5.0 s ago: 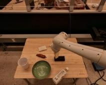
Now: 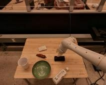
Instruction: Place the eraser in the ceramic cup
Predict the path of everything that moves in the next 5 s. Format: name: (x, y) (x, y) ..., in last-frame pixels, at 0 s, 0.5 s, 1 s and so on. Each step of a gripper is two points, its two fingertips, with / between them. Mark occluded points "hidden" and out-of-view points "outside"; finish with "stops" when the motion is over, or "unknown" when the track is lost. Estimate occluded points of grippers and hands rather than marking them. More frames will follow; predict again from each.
robot's right gripper: (57, 57)/(55, 51) (59, 57)/(56, 52) (59, 57)/(57, 51) (60, 58)/(58, 53) (60, 58)/(58, 53) (60, 58)/(58, 52) (59, 59)/(57, 53) (59, 59)/(58, 54) (59, 58)/(58, 54) (61, 59)/(58, 50) (61, 59)/(57, 50)

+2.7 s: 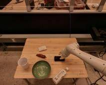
black eraser: (59, 59) (59, 59) (58, 58) (58, 58) (58, 58) (58, 58) (58, 58) (59, 58) (59, 57) (59, 57) (57, 56)
robot's right gripper: (60, 59)/(58, 53) (60, 59)/(58, 53) (58, 58)/(58, 55) (60, 59)/(58, 53) (62, 59)/(58, 50) (61, 61)/(57, 52) (60, 61)/(57, 53) (59, 59)/(57, 54) (59, 59)/(57, 54) (59, 58)/(56, 53) (57, 57)/(55, 52)

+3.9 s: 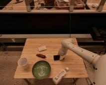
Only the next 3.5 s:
black eraser: (59, 58) (59, 57) (58, 56) (55, 55) (53, 54) (51, 53) (49, 52) (48, 51)
robot's right gripper: (59, 60)/(57, 54) (59, 58)/(57, 53) (58, 57)/(55, 52) (56, 57)/(53, 52) (52, 55)/(49, 50) (50, 54)/(47, 49) (49, 53)/(46, 48) (49, 53)/(45, 48)

